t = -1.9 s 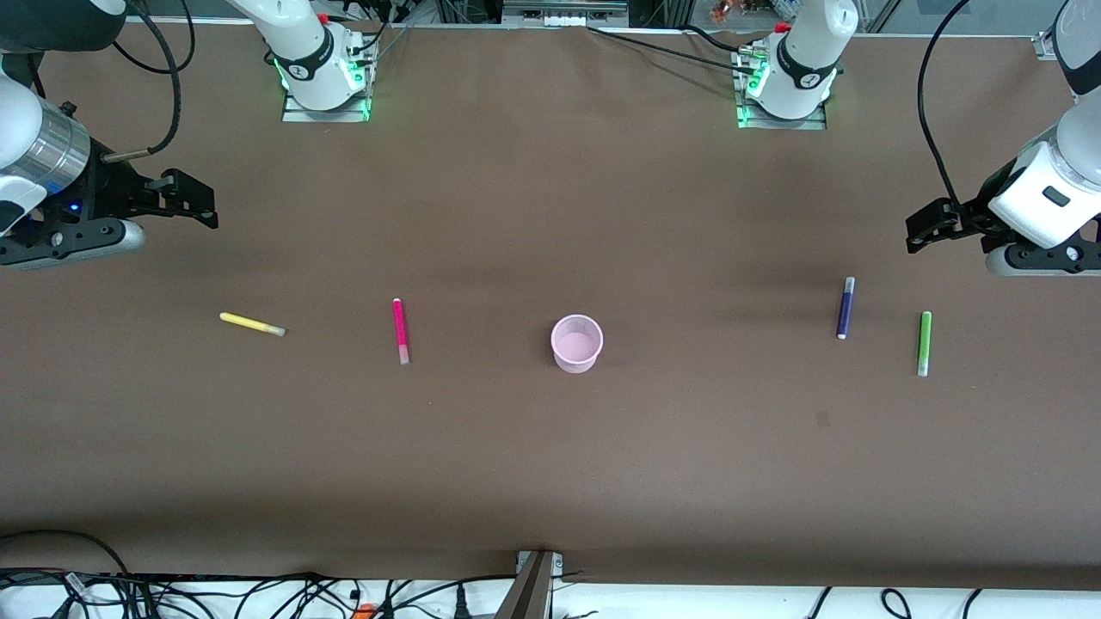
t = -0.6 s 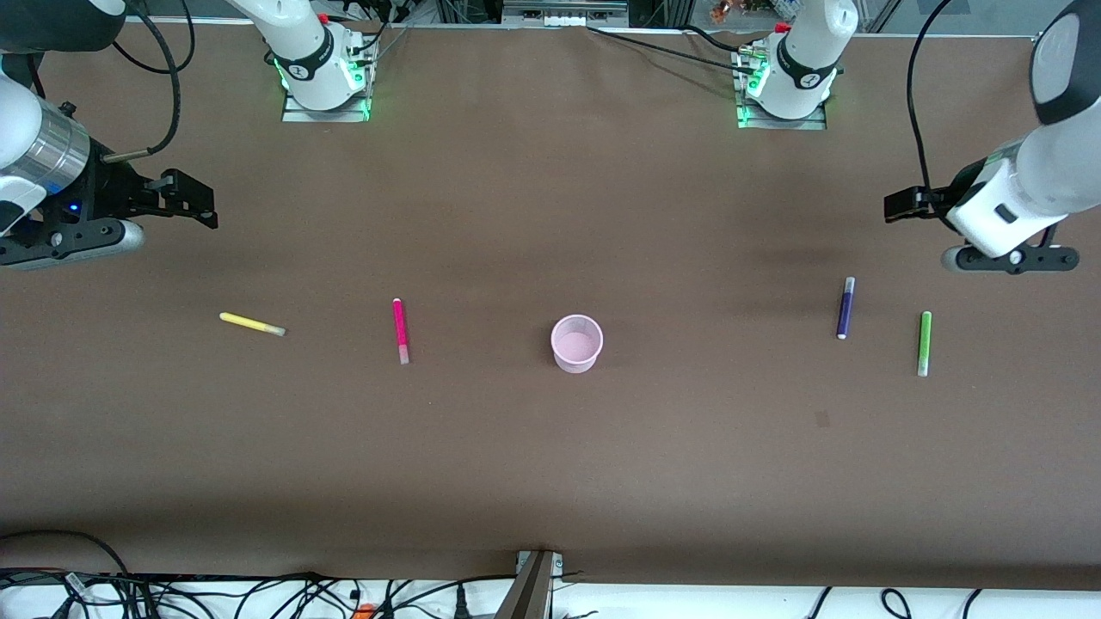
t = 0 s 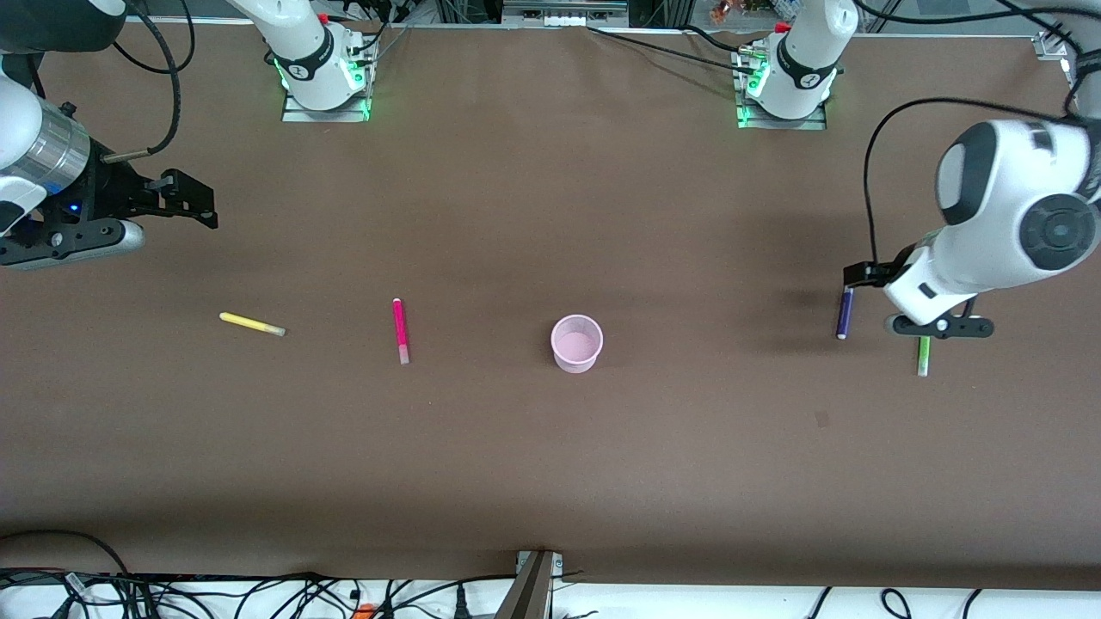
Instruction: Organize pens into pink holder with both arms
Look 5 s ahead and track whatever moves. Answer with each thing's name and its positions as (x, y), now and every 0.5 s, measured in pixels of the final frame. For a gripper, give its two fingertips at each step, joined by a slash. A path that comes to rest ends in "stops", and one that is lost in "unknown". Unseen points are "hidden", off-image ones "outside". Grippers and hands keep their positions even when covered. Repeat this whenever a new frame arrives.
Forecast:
purple pen: (845, 308) (845, 308) (845, 308) (845, 308) (849, 307) (862, 305) (771, 317) (669, 330) (608, 340) (566, 337) (566, 338)
robot's left gripper: (853, 280)/(909, 282) (831, 312)/(880, 323) (815, 321)/(858, 335) (829, 327)/(848, 334) (838, 332)/(847, 335) (853, 327)/(863, 331) (757, 333)/(764, 339) (650, 323)/(654, 333) (591, 337)/(593, 348) (543, 334)/(545, 345) (542, 335)/(543, 345)
robot's right gripper: (145, 236)/(212, 224) (145, 236)/(212, 224) (145, 237)/(212, 224) (145, 238)/(213, 226) (189, 259)/(251, 245) (228, 276)/(284, 263) (269, 279)/(323, 265) (324, 294)/(371, 283) (358, 302)/(400, 293) (367, 299)/(400, 293) (378, 297)/(403, 292)

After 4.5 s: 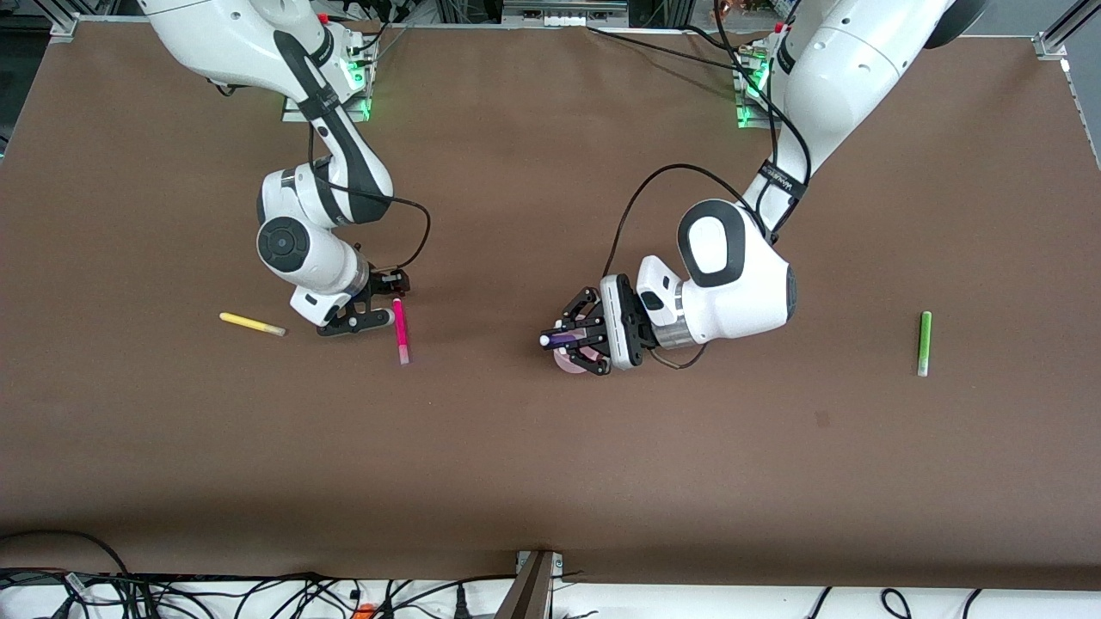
pink pen: (401, 330) (401, 330) (401, 330) (401, 330) (401, 330) (401, 330) (402, 330) (404, 331) (411, 329) (429, 320) (461, 305)
robot's left gripper: (543, 335)/(545, 346) (542, 335)/(543, 345) (544, 321)/(546, 352) (554, 283)/(555, 337) (564, 236)/(575, 288) (669, 246)/(697, 294) (796, 237)/(850, 276) (912, 249)/(991, 274) (933, 238)/(1013, 252) (958, 220)/(1037, 228) (949, 220)/(1028, 228)
robot's right gripper: (368, 299)/(400, 293) (378, 297)/(403, 292) (383, 302)/(407, 296) (385, 304)/(409, 298) (386, 303)/(408, 299) (392, 304)/(404, 301) (394, 304)/(402, 302) (394, 304)/(402, 303) (402, 304)/(410, 302) (416, 291)/(425, 290) (462, 268)/(470, 269)

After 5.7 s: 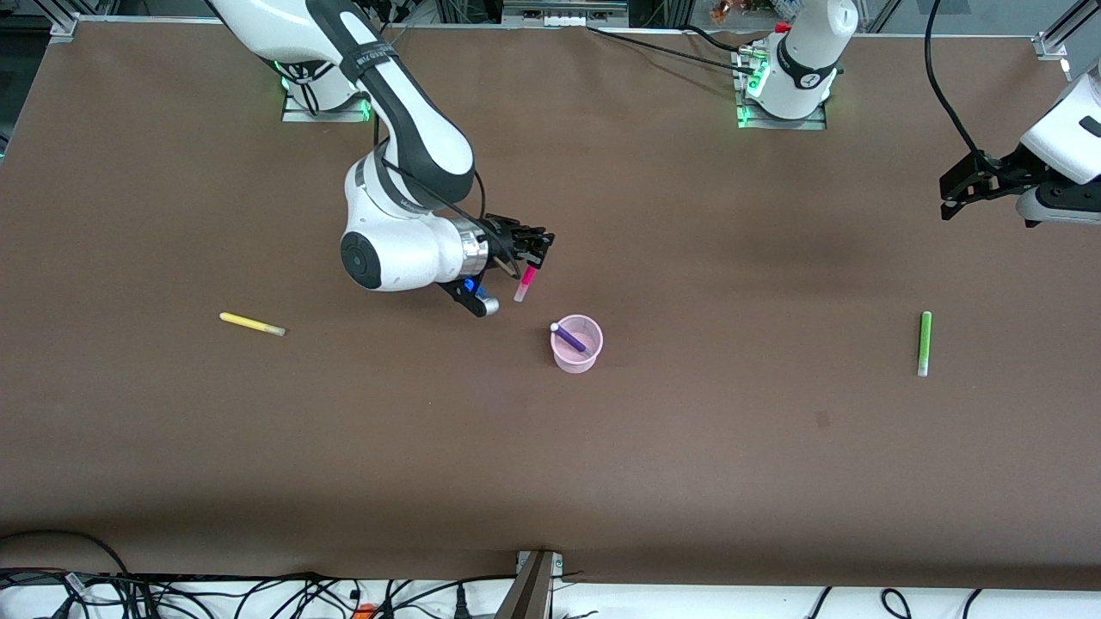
pink pen: (528, 277) (562, 277) (583, 289) (593, 312) (593, 316) (592, 318) (590, 322) (587, 328) stops
robot's right gripper: (545, 235)/(552, 239) (587, 239)/(592, 246) (613, 254)/(618, 262) (624, 284)/(627, 293) (622, 290)/(626, 298) (620, 292)/(624, 301) (617, 296)/(621, 304) (610, 302)/(614, 311) (604, 308)/(607, 317) (597, 308)/(604, 324) (580, 310)/(591, 333)

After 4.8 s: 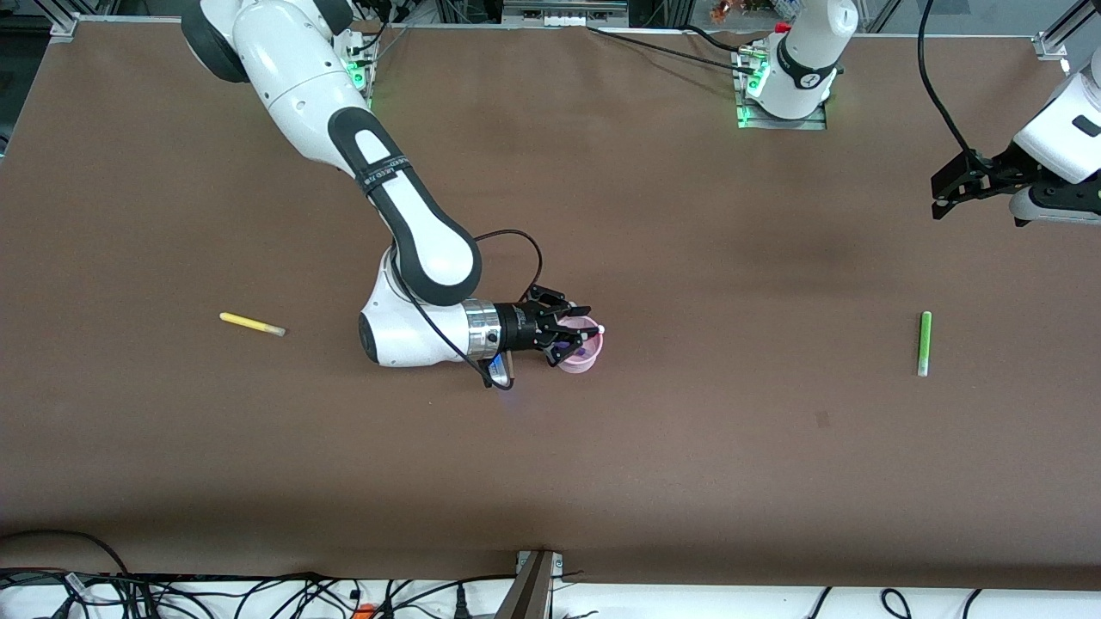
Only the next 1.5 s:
robot's right gripper: (589, 312)/(596, 331) (519, 308)/(550, 338) (394, 321)/(432, 337) (294, 314)/(343, 317)

